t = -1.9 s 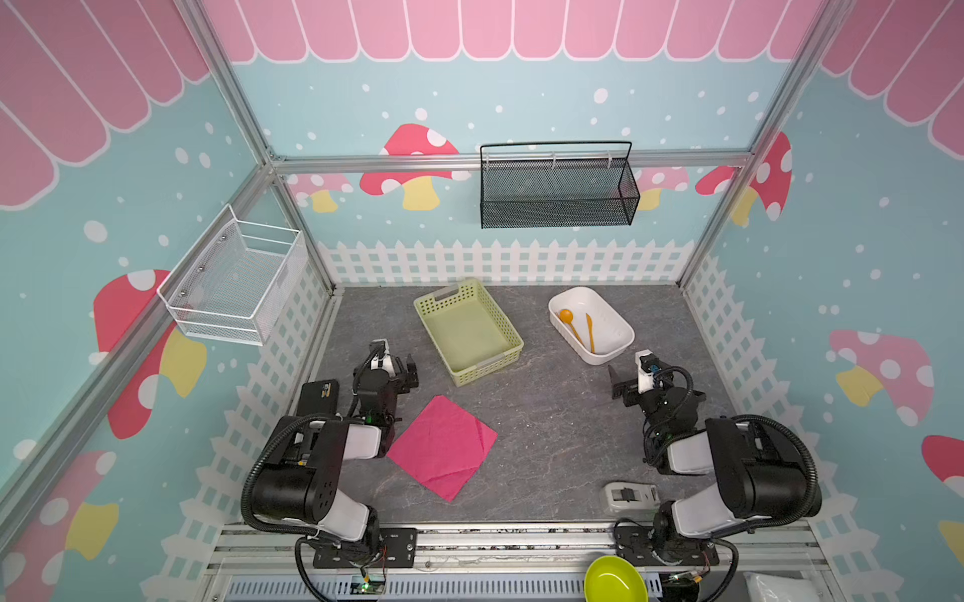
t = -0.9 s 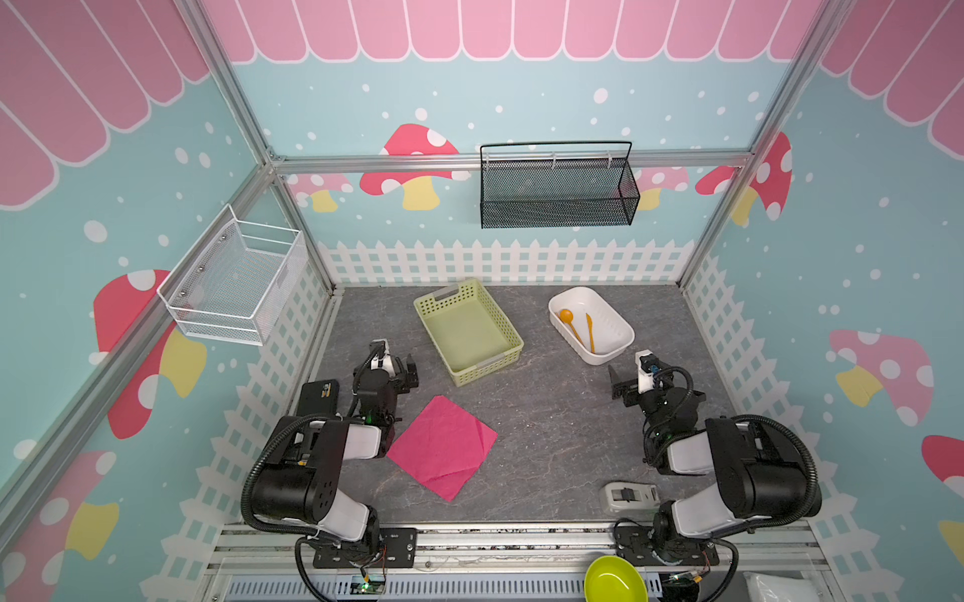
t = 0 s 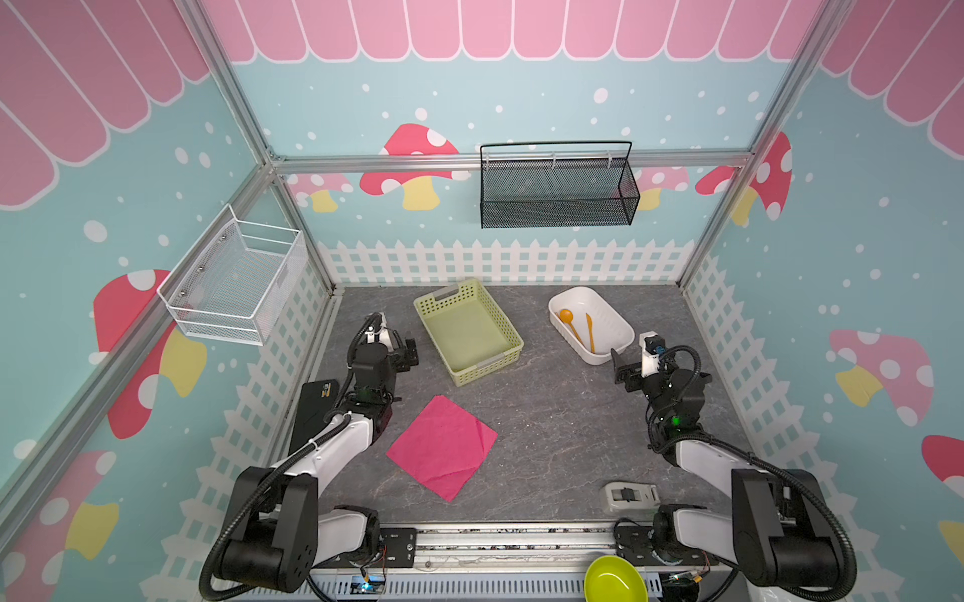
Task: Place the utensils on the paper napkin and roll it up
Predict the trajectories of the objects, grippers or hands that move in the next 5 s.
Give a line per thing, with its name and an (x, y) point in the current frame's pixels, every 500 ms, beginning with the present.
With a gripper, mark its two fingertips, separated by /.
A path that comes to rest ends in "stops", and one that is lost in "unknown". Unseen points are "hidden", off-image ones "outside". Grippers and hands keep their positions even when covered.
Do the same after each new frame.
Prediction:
pink paper napkin: (443, 447) (443, 447) (443, 447) (443, 447) (443, 447) (449, 446) (463, 443) (498, 435) (530, 427) stops
robot's left gripper: (370, 338)/(408, 334) (395, 344)/(426, 338) (418, 359)/(447, 354) (402, 350)/(432, 346) (383, 349)/(414, 344) (383, 349)/(414, 344) (386, 349)/(417, 346) (403, 357)/(433, 355) (422, 360)/(448, 358) (418, 371)/(443, 369) (394, 370)/(420, 367)
robot's right gripper: (613, 350)/(647, 342) (584, 347)/(608, 343) (549, 370)/(564, 369) (496, 417)/(508, 414) (465, 433)/(475, 430) (467, 437)/(477, 435) (499, 436)/(508, 434) (543, 425)/(551, 424) (559, 425)/(571, 425) (581, 375)/(597, 377) (582, 341)/(598, 344)

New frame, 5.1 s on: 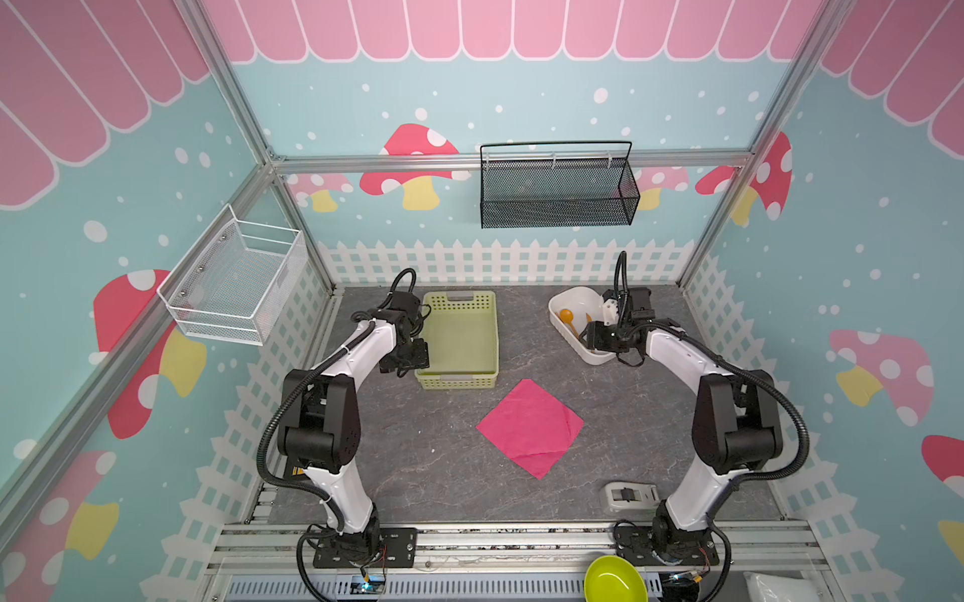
robot's left gripper: (395, 368)/(421, 365) (396, 344)/(424, 341) stops
robot's right gripper: (580, 338)/(596, 340) (571, 345)/(585, 347) (550, 350)/(563, 352) (563, 319)/(574, 320) (564, 326)/(569, 326) (560, 325)/(565, 326) (558, 329)/(563, 329) (563, 327)/(568, 328) stops

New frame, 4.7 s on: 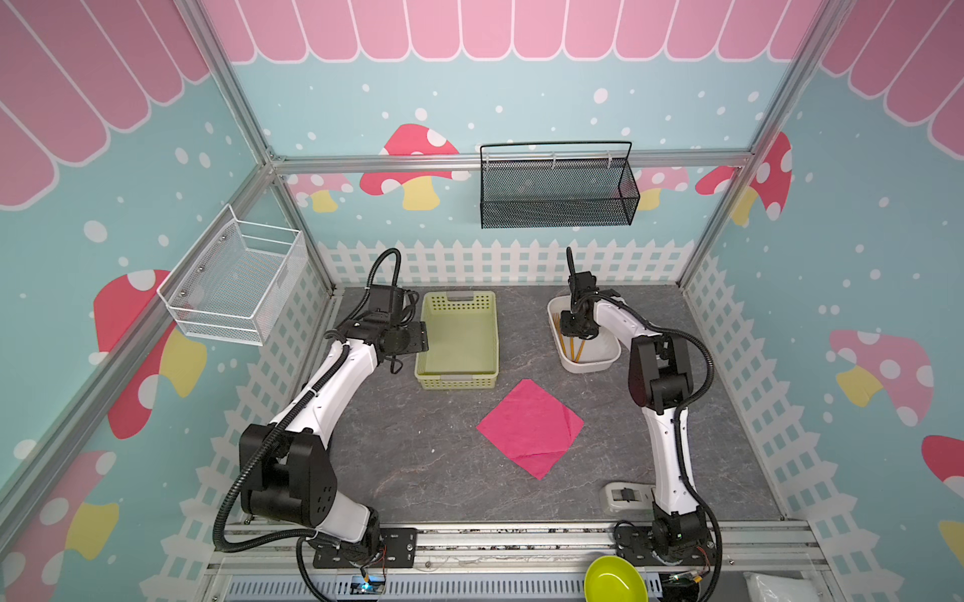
orange spoon: (571, 334) (574, 330) (578, 326) (575, 334) (555, 372) (539, 408) (527, 418) stops
robot's right gripper: (569, 331)/(574, 332) (570, 330)/(572, 330) (572, 317)/(574, 318) (575, 318)/(578, 318) (551, 362)/(554, 362) (534, 394)/(536, 394) (524, 406)/(526, 407) stops

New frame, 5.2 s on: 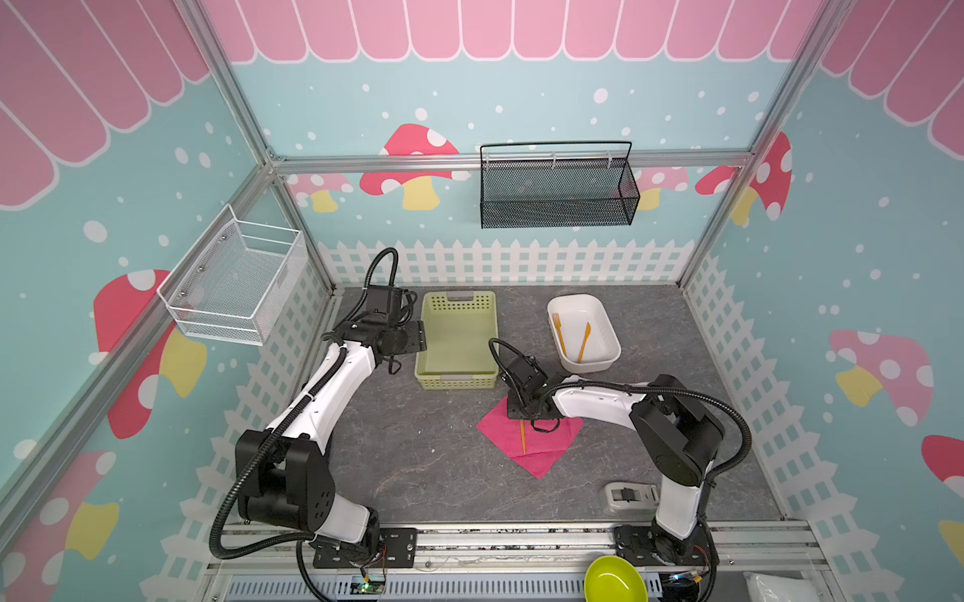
robot's right gripper: (519, 408)/(521, 408) (518, 407)/(521, 407) (516, 406)/(522, 406) (510, 385)/(519, 385) (535, 350)/(544, 351) (564, 330)/(572, 330) (561, 324)/(568, 324) (557, 329)/(565, 329) (560, 331)/(565, 331) (568, 333)/(574, 333) (568, 333)/(573, 333)

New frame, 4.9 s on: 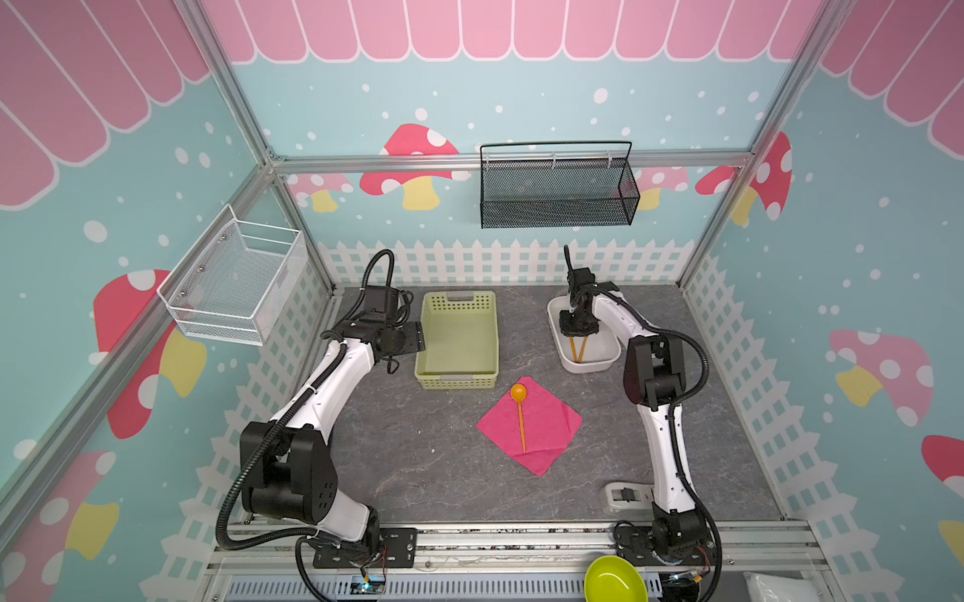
orange fork: (572, 337) (572, 336) (572, 336) (579, 327) (587, 342) (564, 382) (546, 407) (540, 413) stops
robot's right gripper: (568, 334)/(574, 334) (569, 332)/(572, 332) (570, 330)/(572, 330) (576, 318)/(578, 318) (582, 332)/(584, 333) (561, 371)/(563, 371) (539, 398)/(541, 398) (537, 406)/(539, 406) (532, 403)/(534, 403) stops

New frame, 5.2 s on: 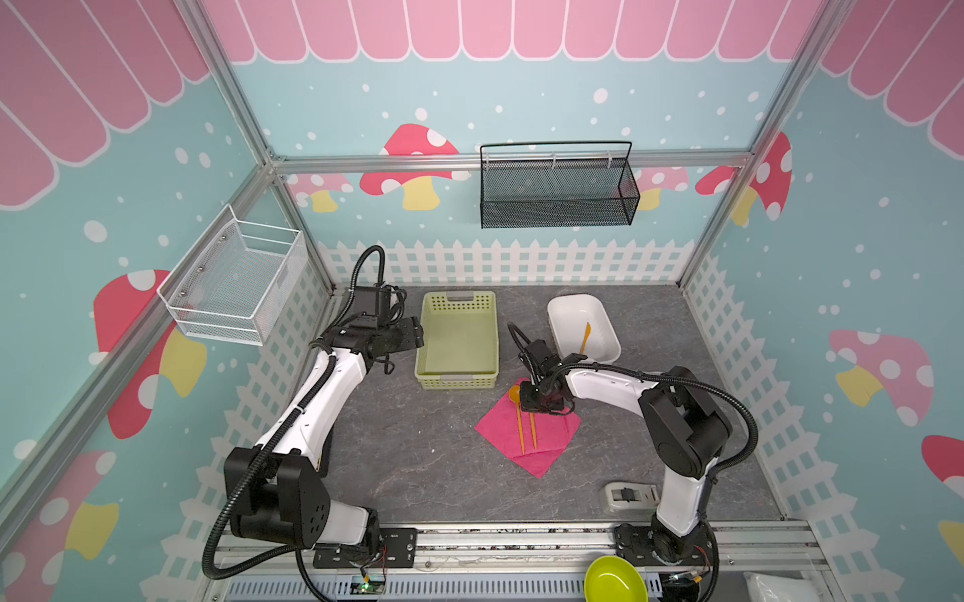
orange knife: (583, 342) (583, 342) (583, 342) (583, 342) hidden (583, 342) (583, 342) (583, 342) (584, 338) (584, 334) (586, 322)
robot's left gripper: (392, 336)/(421, 331) (392, 336)/(420, 331) (392, 336)/(420, 331) (392, 336)/(420, 331) (392, 336)/(420, 331) (392, 336)/(420, 331) (392, 337)/(420, 331) (393, 337)/(421, 332) (393, 337)/(421, 332) (403, 336)/(430, 331) (441, 329)/(465, 330)
robot's right gripper: (529, 406)/(530, 407) (527, 408)/(529, 408) (526, 408)/(531, 408) (526, 406)/(533, 406) (535, 361)/(542, 361) (575, 340)/(581, 341) (582, 341)/(589, 342) (581, 346)/(587, 347) (581, 346)/(583, 347) (585, 331)/(586, 331) (583, 327)/(584, 327)

